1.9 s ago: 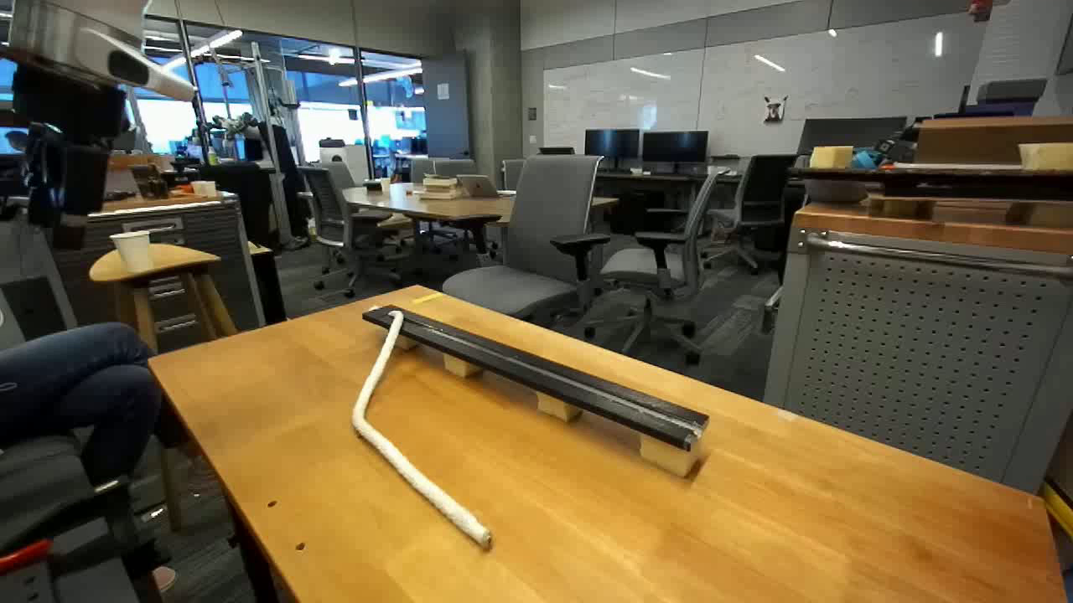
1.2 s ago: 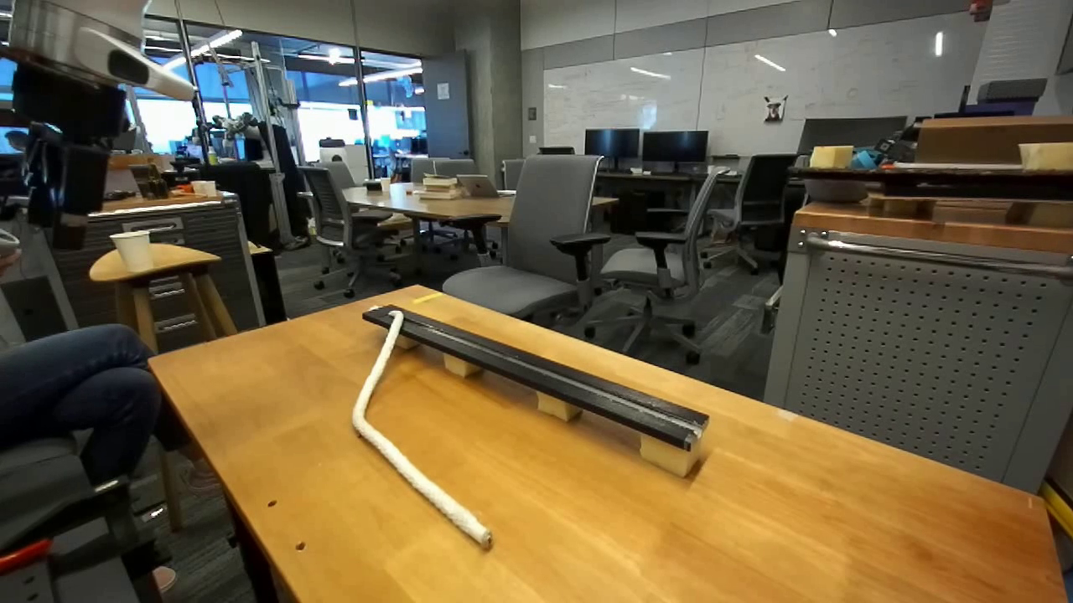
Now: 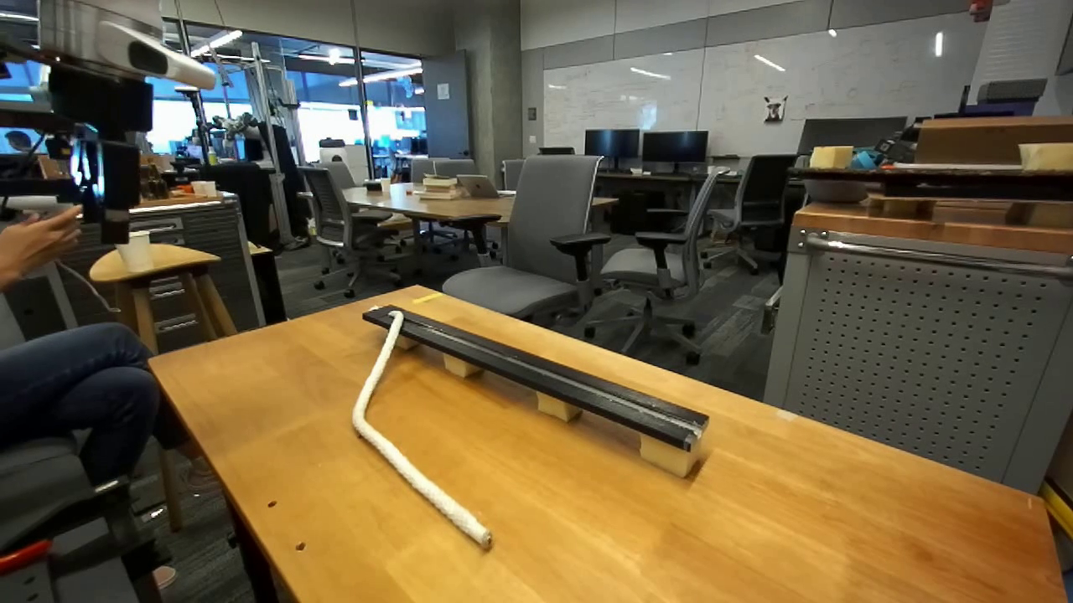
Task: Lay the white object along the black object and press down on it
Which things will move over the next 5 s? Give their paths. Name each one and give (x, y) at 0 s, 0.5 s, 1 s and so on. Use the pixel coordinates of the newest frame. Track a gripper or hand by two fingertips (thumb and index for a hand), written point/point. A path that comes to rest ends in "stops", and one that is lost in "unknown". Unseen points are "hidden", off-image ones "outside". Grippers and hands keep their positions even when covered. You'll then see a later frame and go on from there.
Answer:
human hand: (67, 211)/(82, 211) (106, 229)/(126, 227) (132, 244)/(156, 242) (108, 229)/(131, 229) (35, 176)/(54, 171) (69, 204)/(90, 198) (104, 231)/(127, 224) (95, 240)/(116, 241) (89, 250)/(110, 257) (101, 283)/(126, 282) (99, 305)/(125, 303)
gripper: (117, 242)/(99, 223) (207, 220)/(201, 199) (281, 217)/(288, 192) (315, 228)/(330, 201) (314, 232)/(329, 204) (324, 240)/(343, 212) (377, 274)/(409, 241) (433, 305)/(478, 269) (440, 354)/(498, 322) (409, 356)/(470, 332) (422, 390)/(481, 362)

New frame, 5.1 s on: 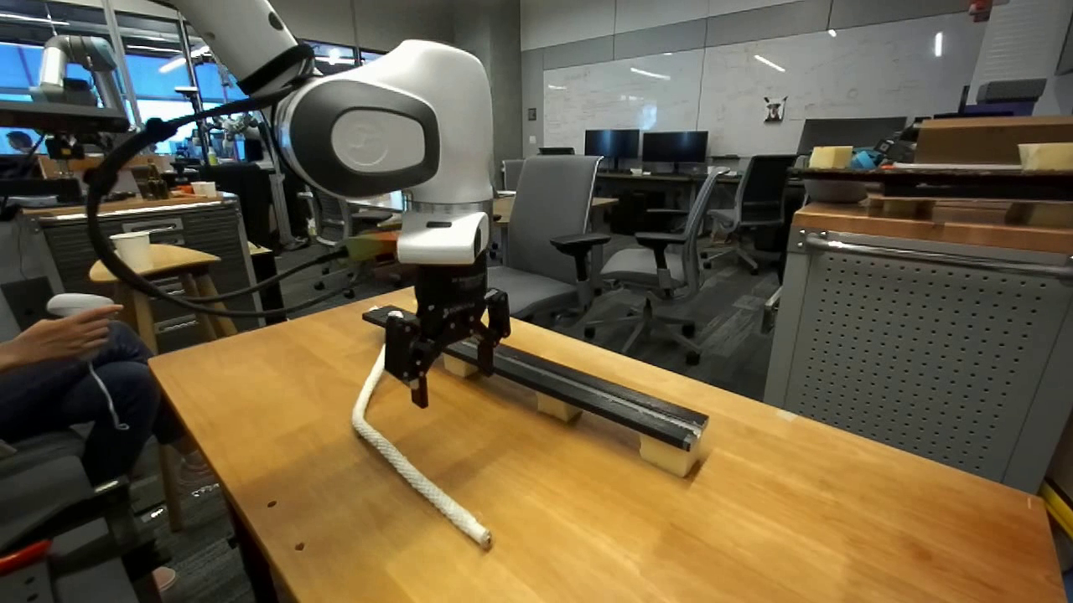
white rope: (404, 449) (404, 449) (404, 449) (404, 449) (406, 448) (407, 445) (410, 428) (435, 392) (463, 353) (472, 312) (482, 274)
human hand: (97, 310)/(122, 308) (84, 327)/(109, 322) (84, 351)/(109, 346) (80, 363)/(105, 360) (77, 360)/(103, 357) (75, 346)/(100, 343) (78, 288)/(103, 284) (90, 244)/(114, 239) (99, 213)/(119, 208) (119, 191)/(139, 184) (141, 193)/(163, 185)
gripper: (423, 403)/(483, 375) (432, 439)/(494, 408) (443, 469)/(505, 434) (444, 515)/(509, 477) (456, 536)/(504, 508) (482, 528)/(492, 522) (491, 490)/(498, 485) (524, 410)/(530, 405) (540, 318)/(545, 313) (542, 242)/(547, 237) (556, 185)/(561, 180)

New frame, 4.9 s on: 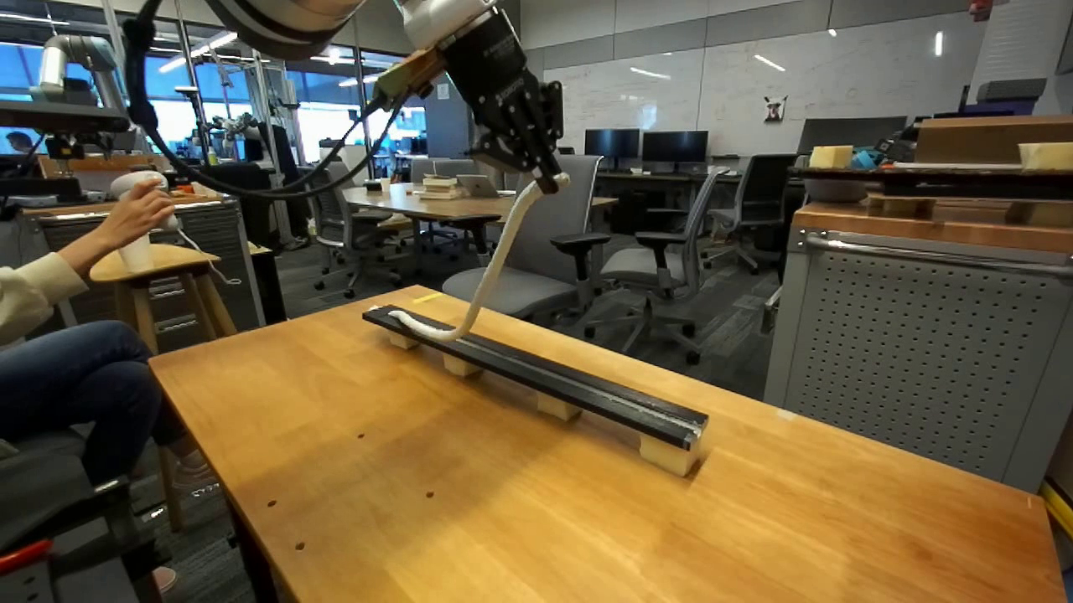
white rope: (481, 275) (489, 270) (499, 282) (510, 295) (517, 308) (521, 320) (525, 332) (529, 341) (533, 349) (537, 354) (541, 359)
human hand: (139, 189)/(161, 181) (156, 218)/(178, 211) (161, 234)/(183, 228) (166, 249)/(188, 244) (168, 260)/(190, 255) (169, 267)/(190, 262) (169, 274)/(191, 269) (175, 288)/(197, 283) (184, 304)/(206, 299) (190, 316)/(211, 311) (193, 326)/(215, 322)
gripper: (553, 192)/(559, 186) (567, 179)/(572, 173) (581, 194)/(585, 189) (599, 201)/(603, 195) (602, 250)/(606, 245) (628, 268)/(633, 262) (623, 295)/(628, 291) (615, 312)/(620, 308) (634, 332)/(638, 328) (653, 351)/(657, 347) (664, 375)/(668, 371)

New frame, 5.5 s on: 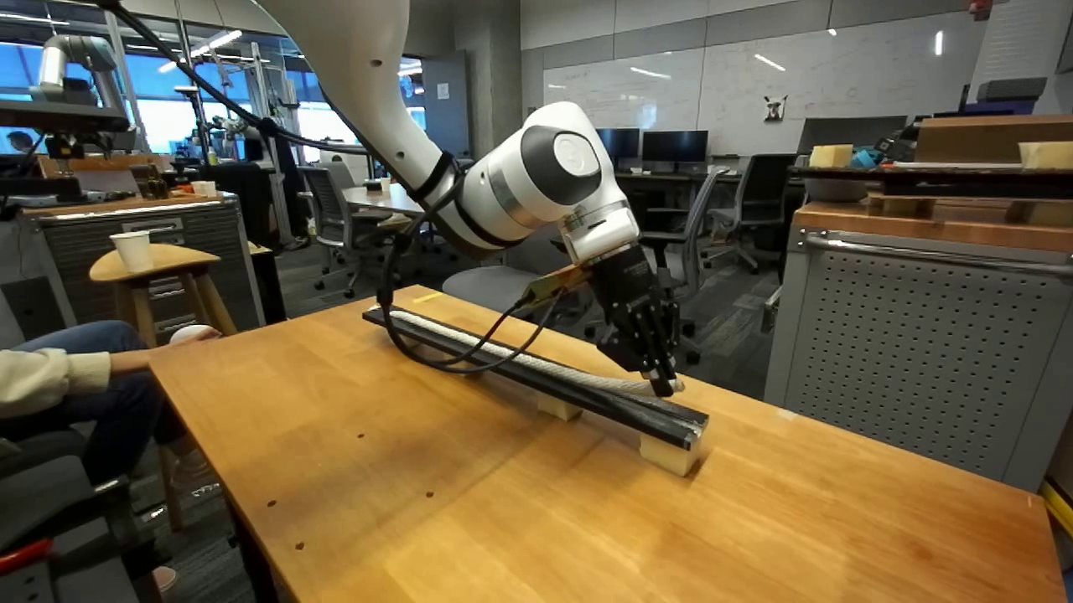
human hand: (196, 337)/(218, 333) (196, 338)/(218, 335) (197, 339)/(219, 335) (198, 339)/(220, 336) (199, 340)/(221, 337) (192, 316)/(213, 310) (159, 267)/(181, 259) (116, 230)/(142, 224) (86, 218)/(112, 213) (60, 213)/(83, 207) (33, 208)/(55, 201)
gripper: (668, 395)/(673, 391) (668, 408)/(673, 404) (671, 407)/(676, 403) (672, 408)/(677, 404) (671, 412)/(683, 403) (664, 416)/(699, 389) (656, 371)/(694, 338) (601, 298)/(627, 268) (496, 273)/(514, 247) (416, 273)/(425, 248) (361, 283)/(365, 258)

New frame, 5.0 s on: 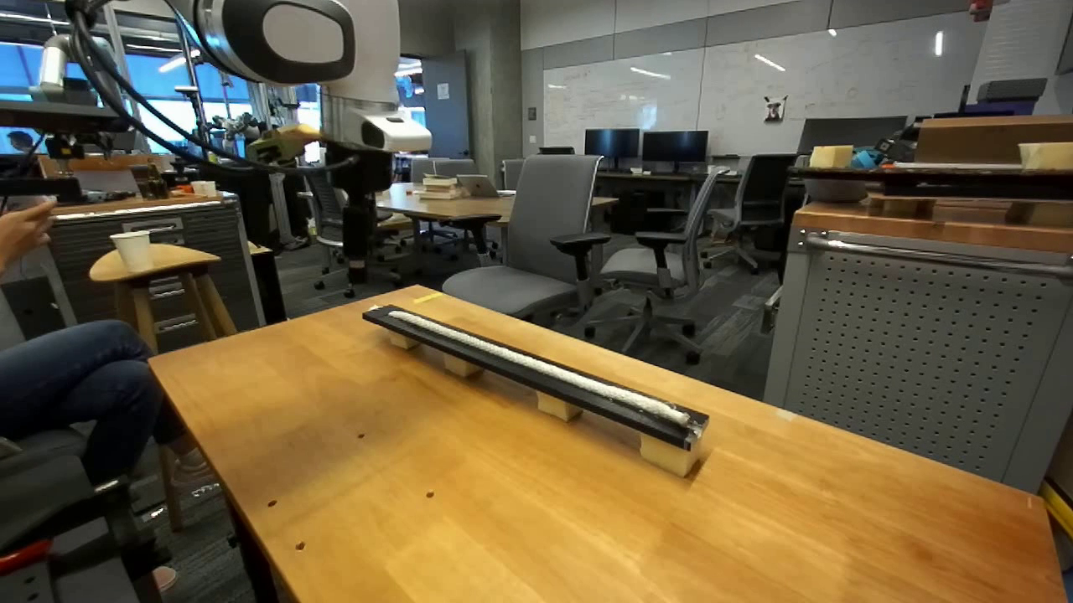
human hand: (33, 208)/(55, 201) (39, 204)/(67, 202) (45, 200)/(79, 203) (51, 197)/(91, 205) (57, 204)/(96, 207) (58, 208)/(89, 214) (46, 215)/(68, 222) (37, 225)/(59, 235) (34, 236)/(53, 246) (22, 234)/(42, 246) outside
gripper: (361, 283)/(365, 258) (359, 287)/(364, 262) (360, 271)/(360, 249) (365, 207)/(352, 203) (385, 201)/(365, 199) (401, 207)/(377, 202) (403, 227)/(380, 221) (401, 243)/(380, 236) (409, 257)/(390, 250) (412, 267)/(394, 259) (410, 270)/(393, 263)

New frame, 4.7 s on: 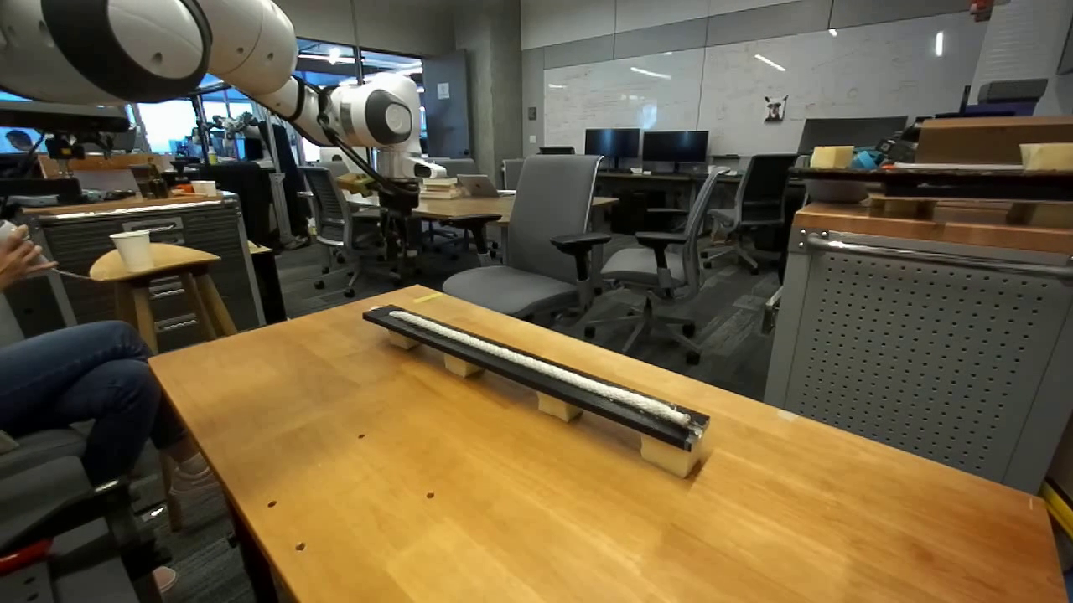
gripper: (412, 267)/(395, 260) (402, 274)/(385, 267) (401, 273)/(384, 267) (401, 274)/(384, 268) (405, 274)/(390, 268) (406, 276)/(392, 271) (402, 286)/(393, 282) (394, 288)/(393, 288) (389, 293)/(389, 292) (398, 301)/(398, 301) (398, 307)/(397, 307)

